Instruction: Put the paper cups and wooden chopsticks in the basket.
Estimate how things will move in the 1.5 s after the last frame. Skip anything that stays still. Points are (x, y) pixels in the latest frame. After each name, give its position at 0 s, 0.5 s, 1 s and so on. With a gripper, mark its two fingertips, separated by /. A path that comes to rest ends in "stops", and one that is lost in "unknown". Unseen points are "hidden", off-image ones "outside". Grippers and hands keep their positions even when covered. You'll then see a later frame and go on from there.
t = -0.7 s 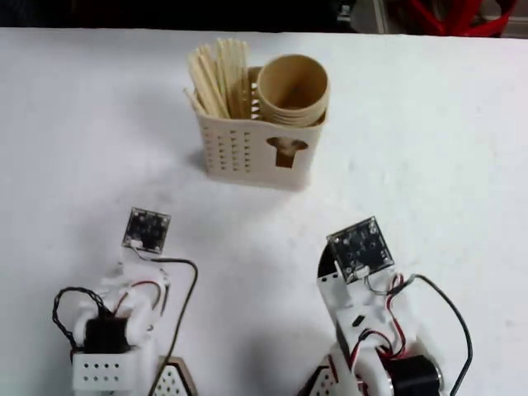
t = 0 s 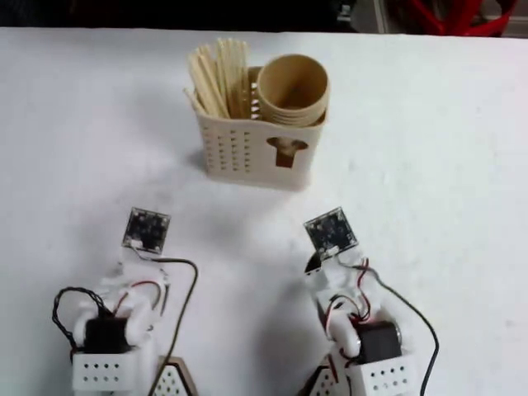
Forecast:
right gripper: (322, 252)/(318, 253) (319, 272)/(316, 274) stops

